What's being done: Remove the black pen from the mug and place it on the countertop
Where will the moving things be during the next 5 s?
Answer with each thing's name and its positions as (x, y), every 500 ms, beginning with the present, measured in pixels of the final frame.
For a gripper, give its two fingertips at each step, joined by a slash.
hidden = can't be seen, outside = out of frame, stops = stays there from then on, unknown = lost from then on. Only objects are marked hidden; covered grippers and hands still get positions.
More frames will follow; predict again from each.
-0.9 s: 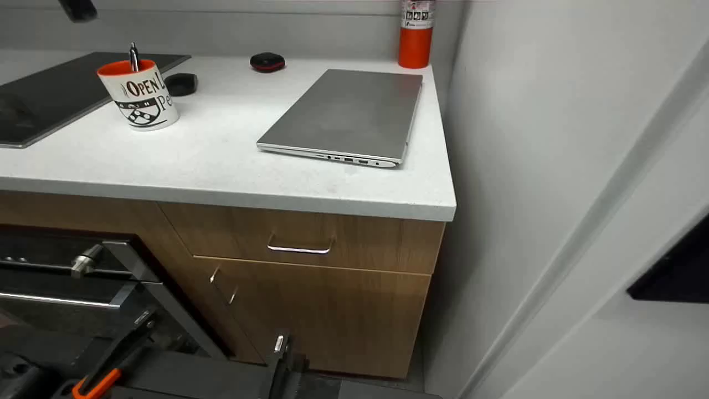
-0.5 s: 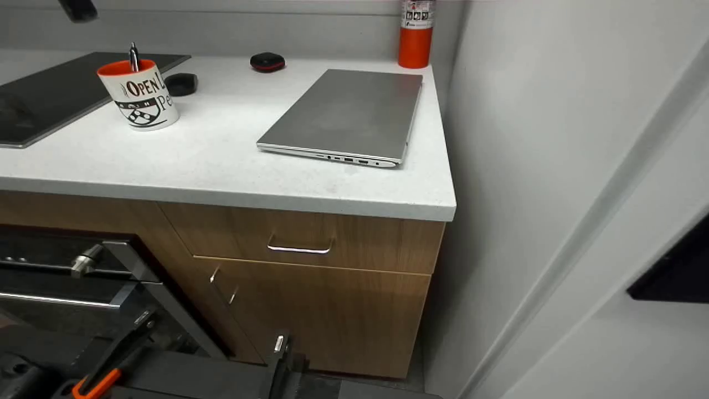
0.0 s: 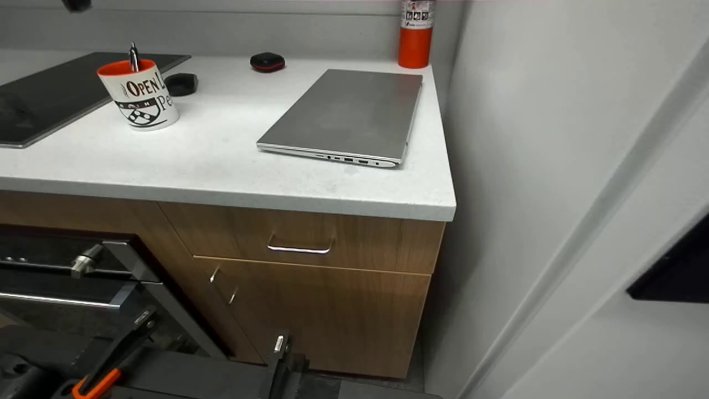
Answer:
black robot gripper: (75, 10)/(84, 8) (92, 21)/(98, 16) (89, 15)/(97, 11) (93, 11)/(100, 7) outside outside (48, 7)/(122, 18) (67, 19)/(136, 29) (80, 34)/(145, 42) (92, 45)/(151, 51) (112, 49)/(138, 51)

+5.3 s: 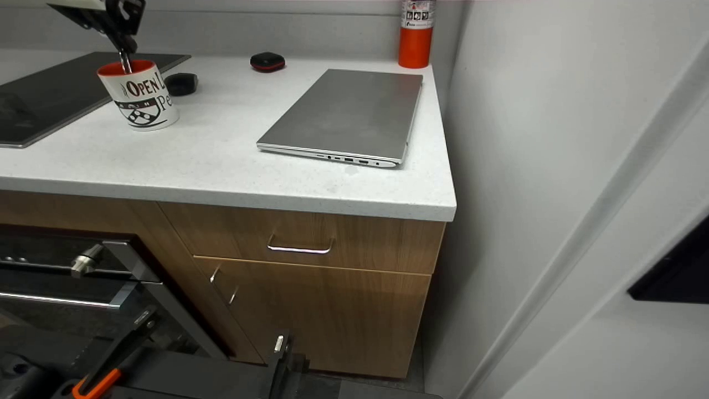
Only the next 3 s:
black pen: (132, 84) (126, 49) (121, 10) (185, 52) (208, 112) (224, 124) (234, 131)
black robot gripper: (123, 51)/(132, 51) outside outside (178, 13)/(187, 13) (213, 79)/(220, 80) (223, 84)/(246, 85) (229, 86)/(261, 88)

